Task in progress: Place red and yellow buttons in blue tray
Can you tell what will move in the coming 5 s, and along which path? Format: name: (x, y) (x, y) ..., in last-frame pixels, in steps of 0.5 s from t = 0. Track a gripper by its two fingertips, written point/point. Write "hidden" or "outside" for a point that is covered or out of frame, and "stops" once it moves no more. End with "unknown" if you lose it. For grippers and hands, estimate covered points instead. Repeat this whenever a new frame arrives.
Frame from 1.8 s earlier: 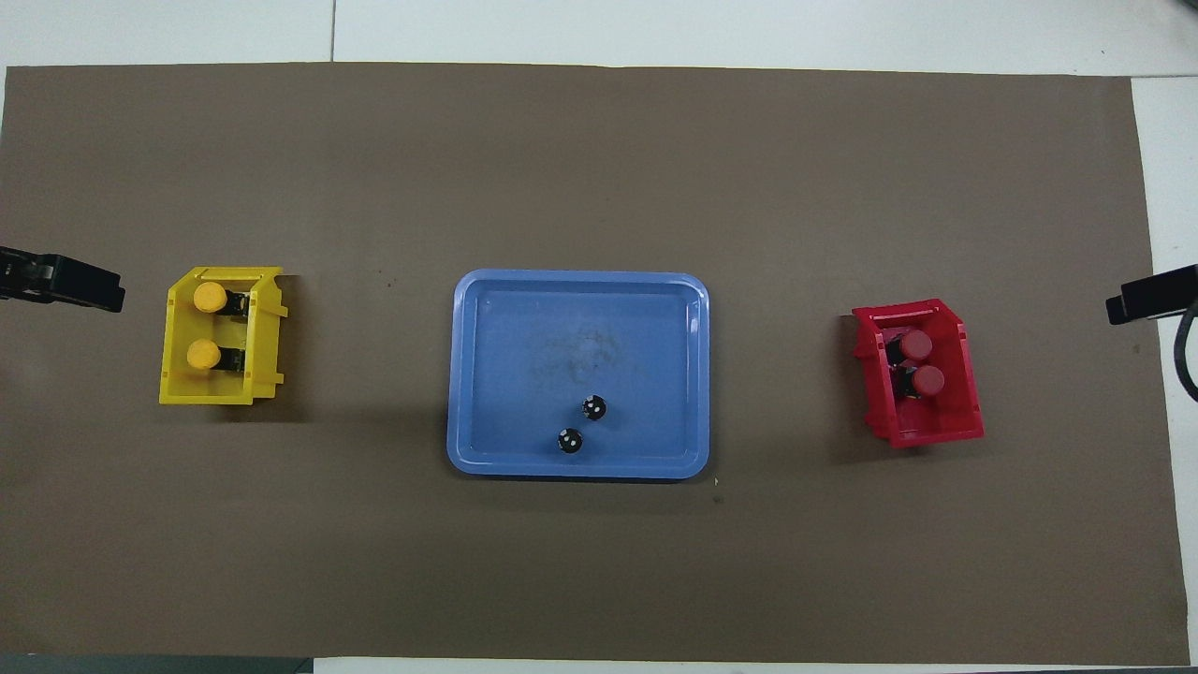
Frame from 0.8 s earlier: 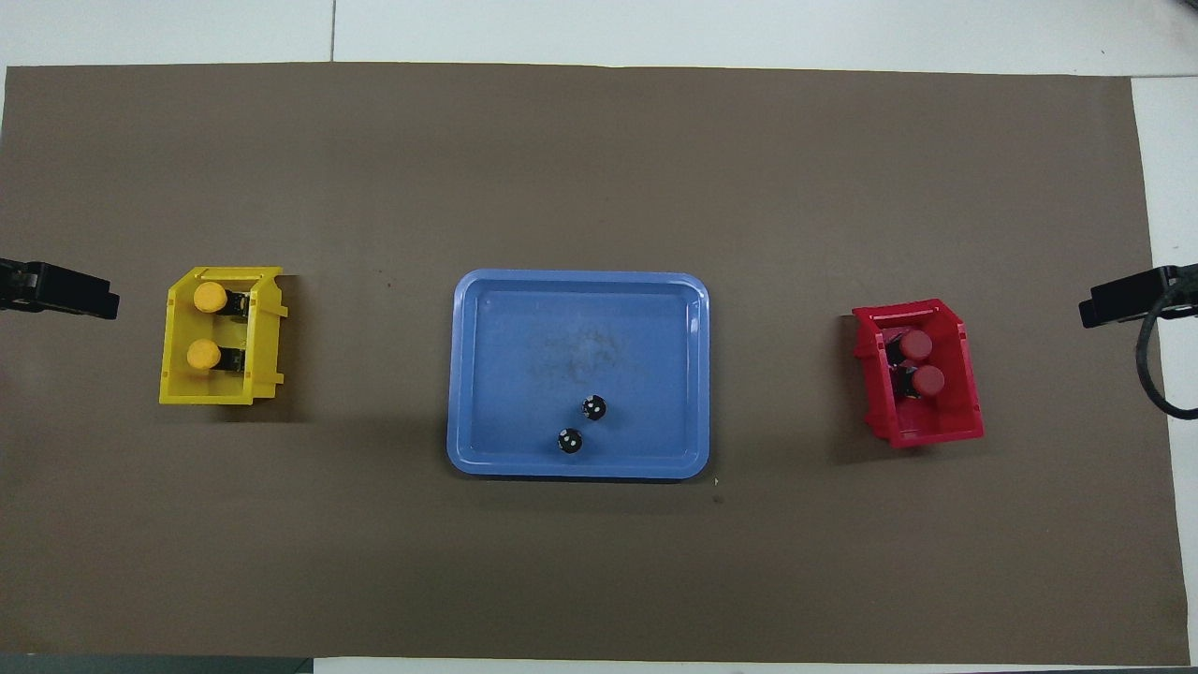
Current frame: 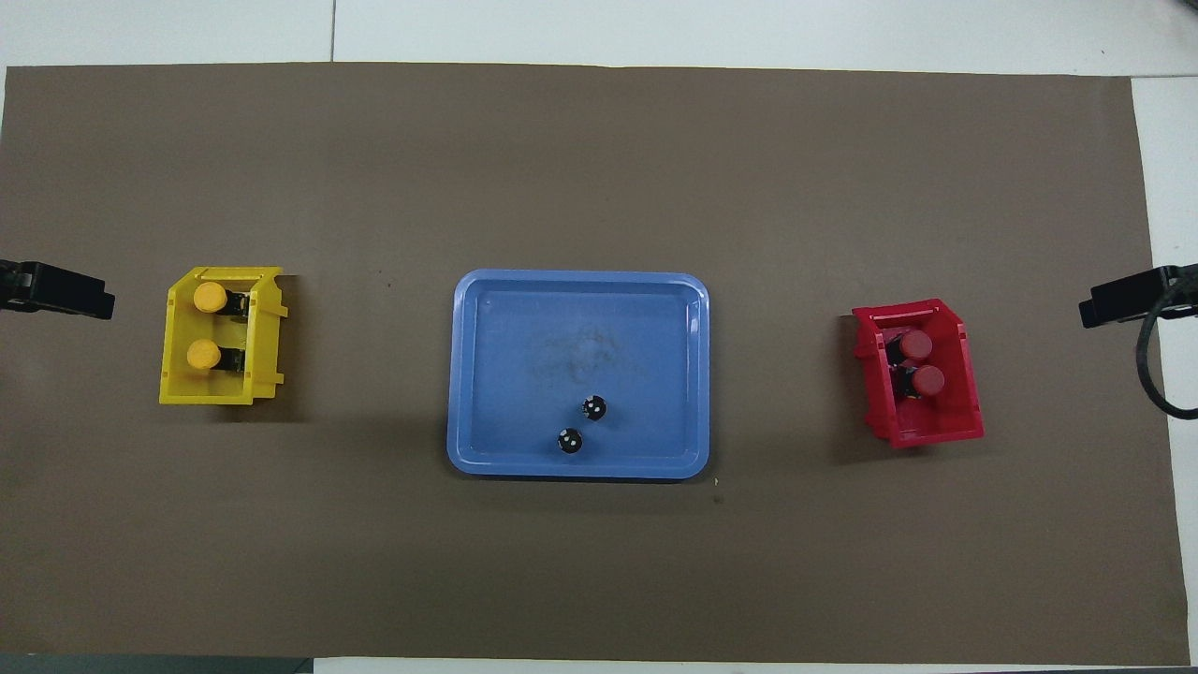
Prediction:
red push button: (912, 346) (912, 346) (912, 346) (912, 346) (912, 346) (912, 346) (912, 346) (907, 326) (838, 287) hidden hidden
robot's left gripper: (86, 304)/outside (105, 304)/(2, 294) (110, 306)/(7, 296) (109, 306)/(6, 296) (103, 307)/outside (105, 312)/(2, 303) (103, 312)/(1, 303) (101, 312)/outside (130, 291)/(40, 285) (196, 286)/(135, 283) (217, 284)/(163, 281)
robot's right gripper: (1195, 303)/(1092, 314) (1195, 303)/(1092, 314) (1161, 329)/(1061, 343) (1017, 275)/(933, 295) (969, 294)/(916, 304) (943, 327)/(900, 331) (935, 340)/(892, 345) (927, 341)/(897, 345) (880, 266)/(845, 270) (640, 316)/(609, 314) (614, 325)/(581, 322)

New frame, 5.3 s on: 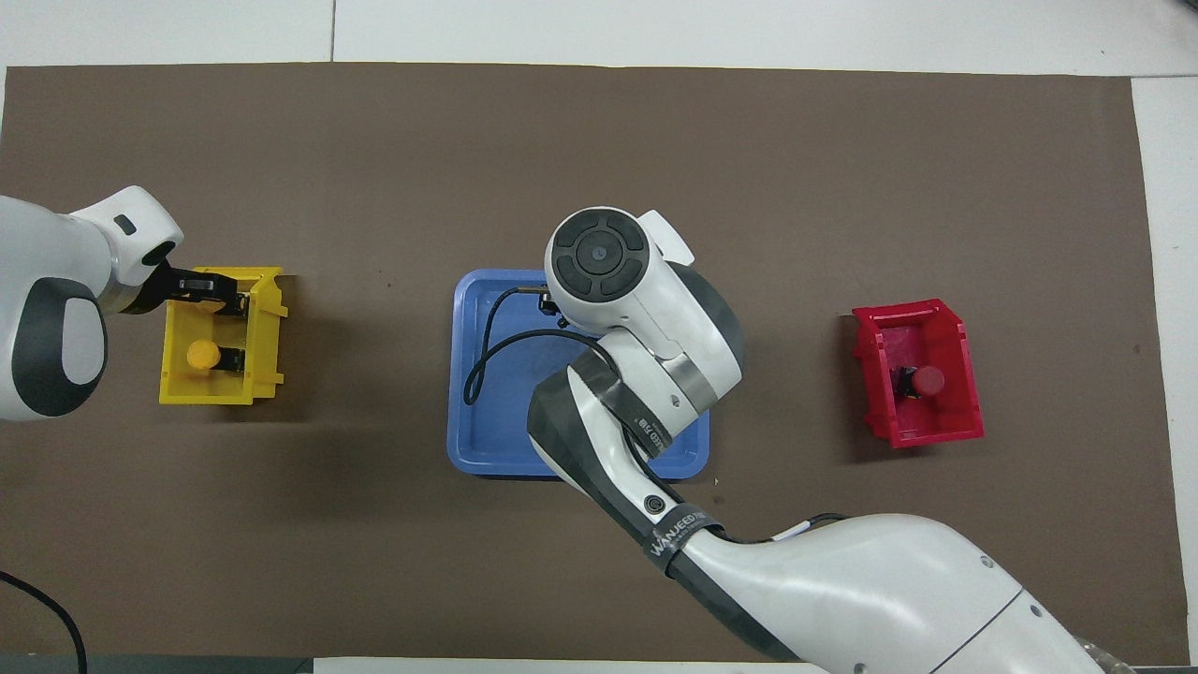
red push button: (921, 380) hidden hidden (921, 380) (921, 380) (921, 380) (892, 333) hidden hidden hidden (661, 330)
yellow push button: (219, 300) (219, 299) (220, 281) (221, 262) (452, 328) (525, 342) (545, 339) stops
robot's left gripper: (223, 290)/(170, 288) (227, 292)/(178, 291) (214, 282)/(182, 282) (251, 248)/(211, 247) (500, 324)/(467, 325) (527, 325)/(496, 326) (554, 327)/(516, 329) (442, 283)/(368, 287) (236, 272)/(166, 274) (212, 320)/(157, 318) (223, 340)/(171, 339)
robot's right gripper: (637, 316)/(579, 310) (872, 281)/(792, 277) (977, 344)/(903, 349) (960, 365)/(909, 370) (948, 377)/(901, 382) (936, 378)/(906, 381) (952, 324)/(917, 330) (781, 303)/(748, 304) (686, 331)/(655, 331) (705, 322)/(645, 322) (912, 257)/(821, 246)

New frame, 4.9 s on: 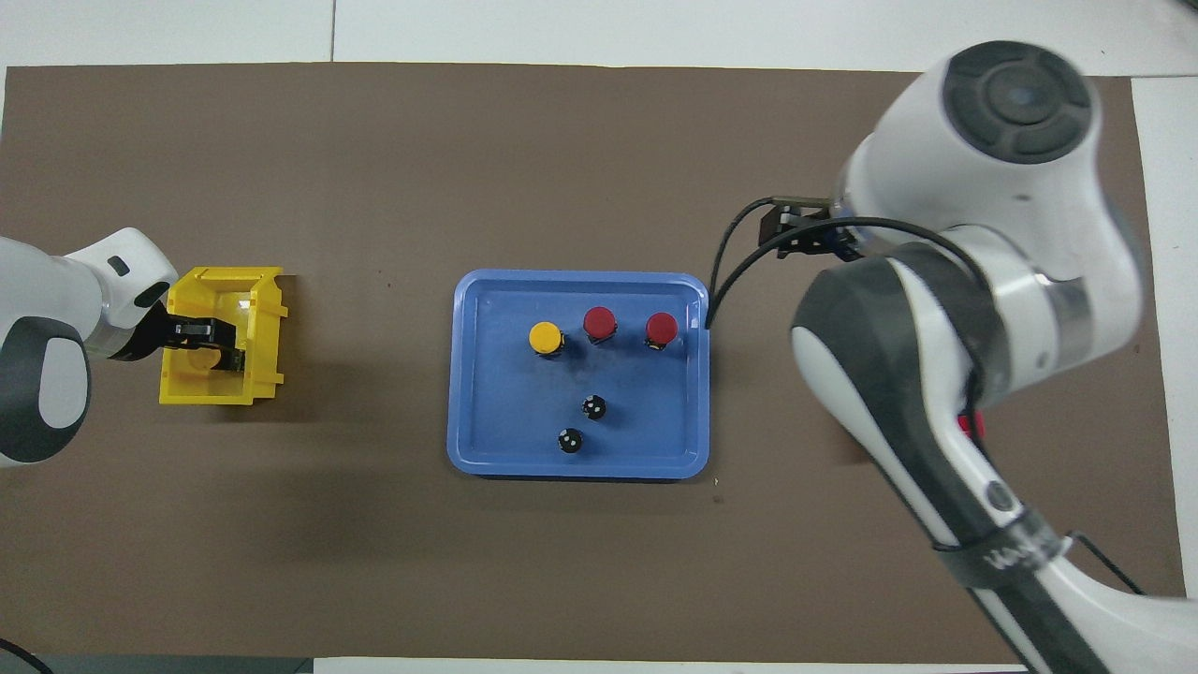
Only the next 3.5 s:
yellow push button: (213, 356) (213, 356) (189, 343) (318, 309) (460, 328) (492, 330) stops
robot's left gripper: (223, 338)/(170, 338) (228, 344)/(179, 343) (190, 327)/(158, 328) (341, 291)/(307, 293) (496, 319)/(466, 318) (504, 318)/(469, 317) (463, 298)/(386, 301) (242, 288)/(153, 287)
robot's right gripper: (874, 260)/(787, 249) (1123, 291)/(1015, 278) outside/(1169, 299) outside/(1142, 301) outside/(1141, 303) outside/(1138, 303) outside/(1135, 297) outside/(1132, 295)

